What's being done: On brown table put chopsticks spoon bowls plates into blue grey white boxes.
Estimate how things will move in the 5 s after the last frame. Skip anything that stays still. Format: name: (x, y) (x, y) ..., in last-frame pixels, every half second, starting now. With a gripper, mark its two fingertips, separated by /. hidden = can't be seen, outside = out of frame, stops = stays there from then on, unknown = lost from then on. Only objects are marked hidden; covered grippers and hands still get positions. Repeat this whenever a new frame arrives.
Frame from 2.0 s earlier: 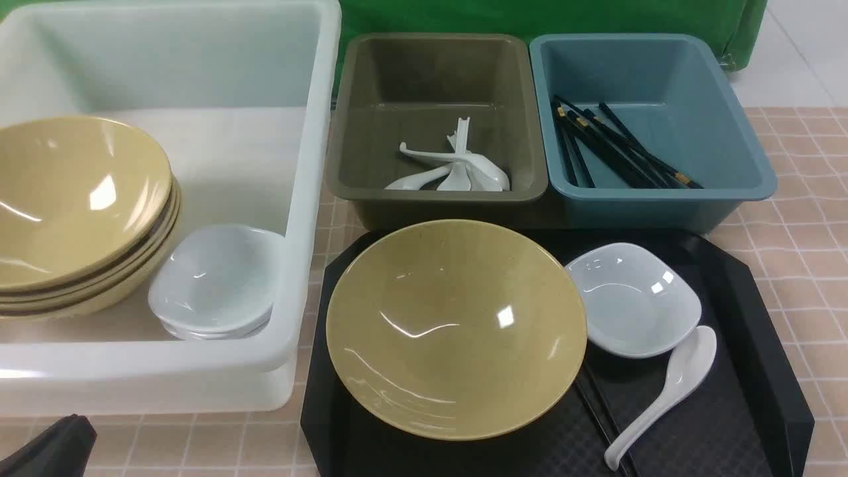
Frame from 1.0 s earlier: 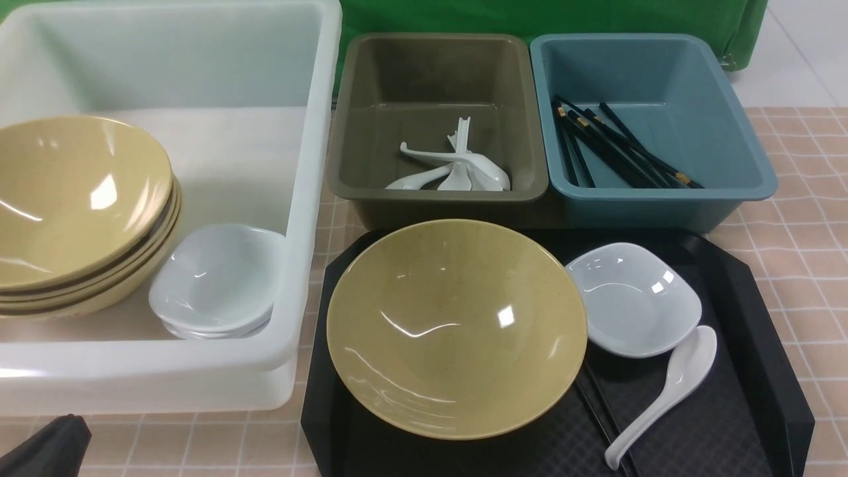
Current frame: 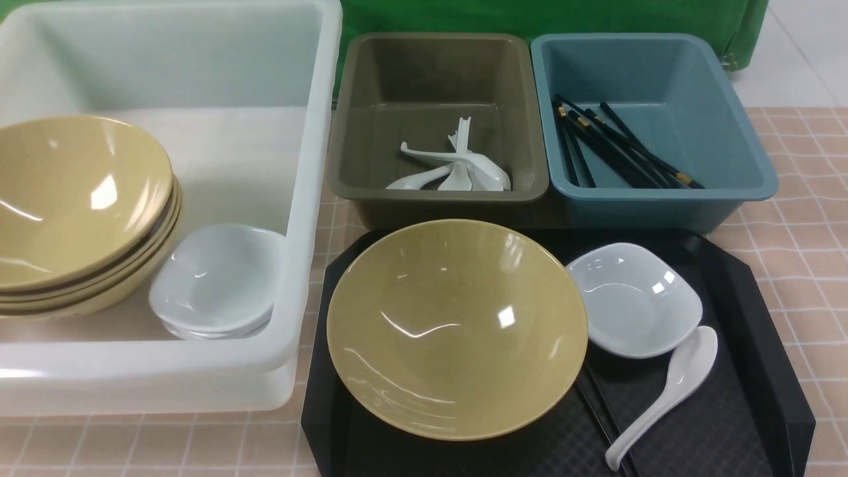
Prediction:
large yellow bowl: (456, 329) (456, 329) (456, 329) (456, 329) (460, 334) (481, 337) (489, 337) (499, 334) (514, 323) (381, 140) (111, 80)
robot's left gripper: outside outside (112, 126)/(114, 126) (471, 227)/(473, 227) (543, 344)/(544, 345) (598, 297)/(600, 298) (399, 220)/(434, 238) (413, 270)/(440, 285) (443, 252)/(444, 253) (356, 99)/(357, 100) outside
robot's right gripper: outside outside outside (836, 355)/(847, 351) (832, 350)/(844, 346) (833, 347)/(845, 342) (833, 343)/(847, 338) (833, 342)/outside (832, 342)/outside (831, 349)/outside (833, 342)/outside

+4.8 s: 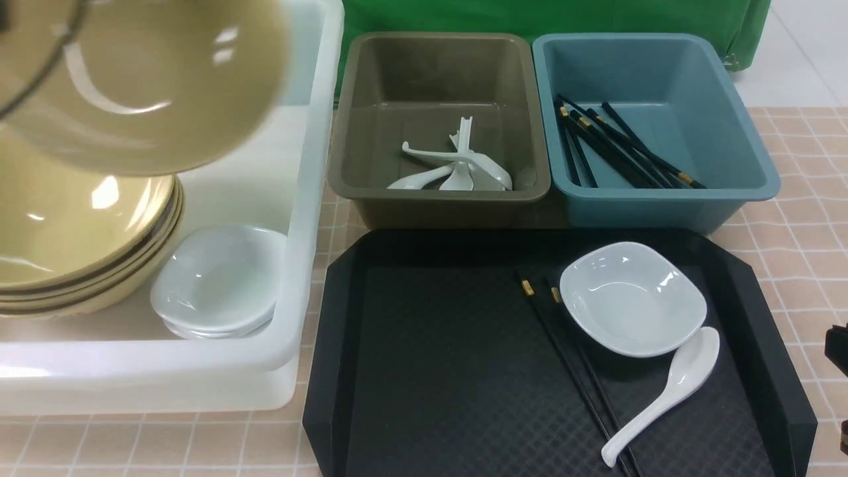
large yellow bowl: (135, 40) (76, 140) (55, 180) (53, 191) stops
small white dish: (632, 299) (632, 299) (632, 299) (632, 299) (632, 299) (632, 299) (632, 299) (608, 289) (297, 188) (216, 232) (214, 249)
robot's left gripper: outside outside outside outside/(7, 206) outside (254, 129)/(257, 130) (229, 347)/(229, 347) (163, 291)/(163, 291) (118, 267)/(118, 267) (67, 284)/(68, 284) (79, 282)/(79, 282)
robot's right gripper: (832, 344)/outside (833, 342)/outside (831, 342)/outside (831, 342)/outside (805, 364)/(826, 356) (687, 300)/(714, 286) (652, 295)/(684, 276) (647, 284)/(653, 281) (352, 123)/(358, 118) (236, 211)/(242, 198) (309, 161)/(343, 120)

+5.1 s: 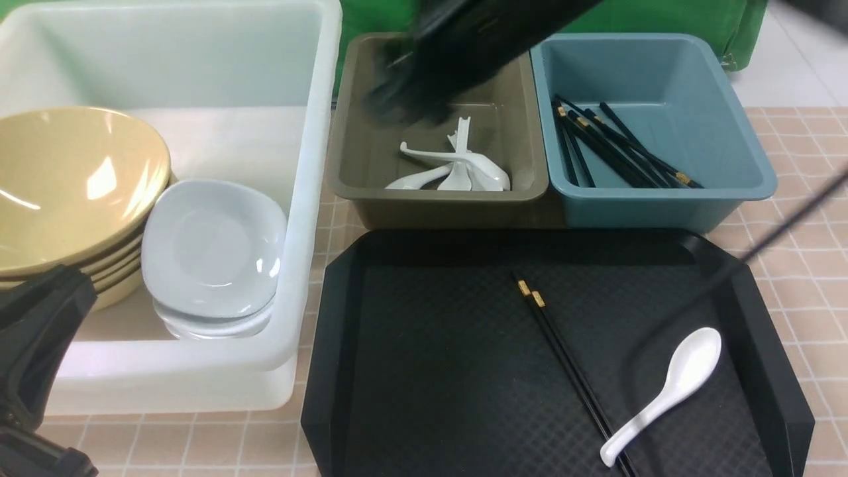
large yellow bowl: (53, 191) (53, 191) (53, 191) (51, 191) (38, 191) (29, 191) stops
small white dish: (213, 249) (209, 253) (209, 253) (209, 253) (201, 255) (197, 256) (193, 262) (193, 264) (193, 264) (203, 252) (203, 276)
robot's left gripper: (80, 283)/(80, 284) (72, 291)/(72, 291) (107, 119)/(107, 119) (207, 171)/(207, 171) (151, 185)/(152, 185) (153, 133)/(154, 134) (187, 194)/(187, 194) (214, 162)/(214, 163) (120, 240)/(120, 240) (131, 298)/(131, 298) (180, 239)/(180, 239)
robot's right gripper: (381, 120)/(416, 81) (630, 225)/(654, 205) (680, 386)/(697, 368) (680, 397)/(698, 379) (676, 392)/(694, 375) (673, 389)/(692, 371) stops

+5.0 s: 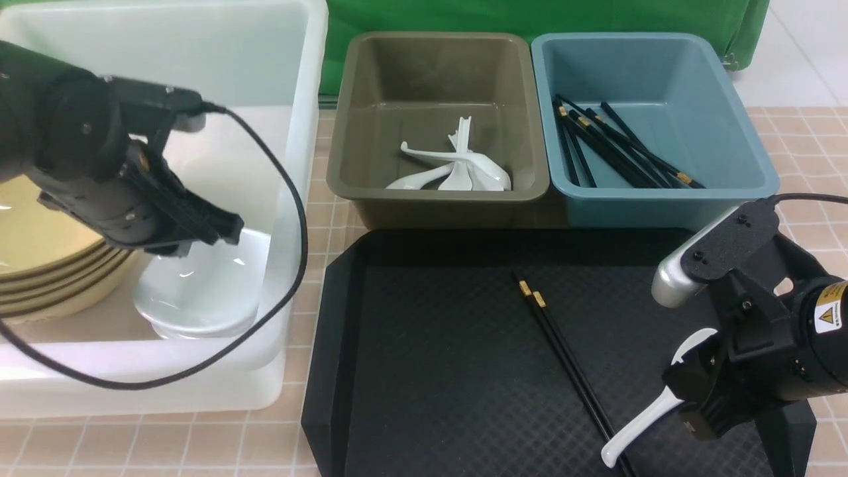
white soup spoon: (670, 392) (670, 392) (670, 392) (666, 393) (638, 320) (546, 183) (477, 147) (494, 151) stops
black chopstick with gold band: (572, 375) (572, 375) (572, 375) (572, 375) (572, 375) (572, 375) (572, 375) (572, 375) (573, 373) (572, 372) (557, 391)
black chopstick with gold band: (584, 382) (584, 382) (584, 382) (584, 382) (584, 382) (584, 382) (584, 382) (584, 382) (586, 380) (593, 371) (618, 329)
robot's left gripper: (180, 239)/(180, 239) (150, 172)/(151, 172) (144, 204)/(145, 204) (119, 306)/(119, 306) (105, 296)/(106, 296) stops
robot's right gripper: (672, 387)/(690, 370) (671, 387)/(689, 371) (656, 408)/(681, 390) (691, 372)/(748, 364) (674, 340)/(692, 338) outside (460, 105)/(487, 88) (525, 287)/(559, 263) (534, 371)/(567, 346) (547, 358)/(556, 349) (565, 220)/(569, 218)

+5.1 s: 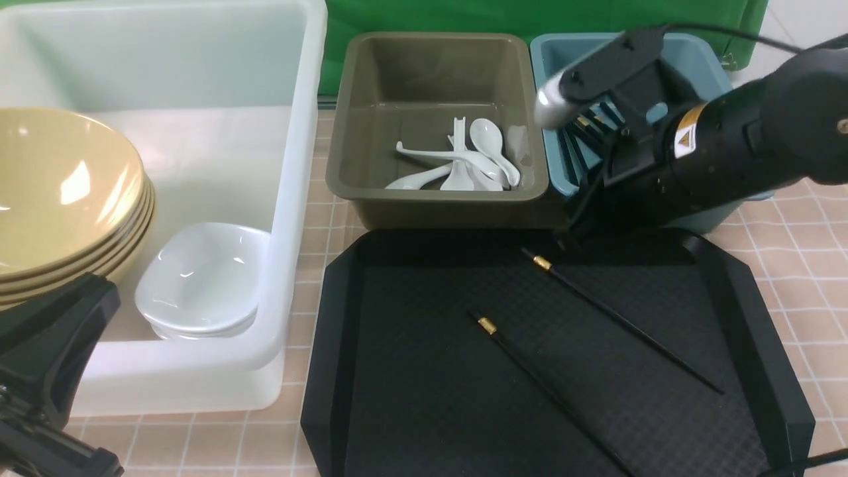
black chopstick with gold band: (554, 395) (555, 395) (559, 348) (610, 119) (616, 128) (615, 142) stops
black chopstick with gold band: (623, 321) (628, 315) (628, 315) (630, 316) (631, 317) (621, 326) (614, 134) (595, 87) (600, 85) stops
robot's right gripper: (572, 223)/(575, 220) (513, 392)/(537, 367) (521, 323)/(526, 317) (611, 30)/(625, 25) (630, 249)/(660, 235) (608, 333)/(619, 326) (564, 150)/(569, 146) (620, 53)/(654, 46) outside (847, 359)/outside outside

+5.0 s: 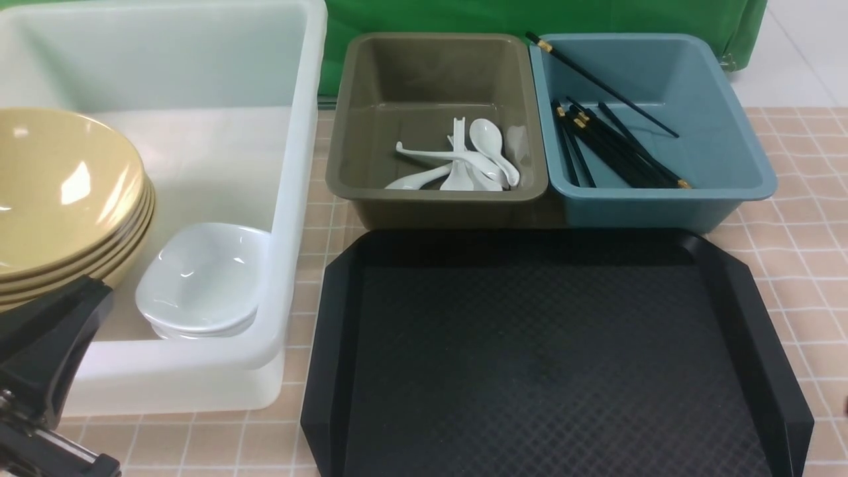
robot's left gripper: (99, 293)/(99, 293) (99, 293)/(99, 293) (98, 293)/(99, 294) (104, 301)/(104, 301) (63, 376)/(63, 376) (97, 435)/(97, 435) (68, 433)/(69, 433) stops

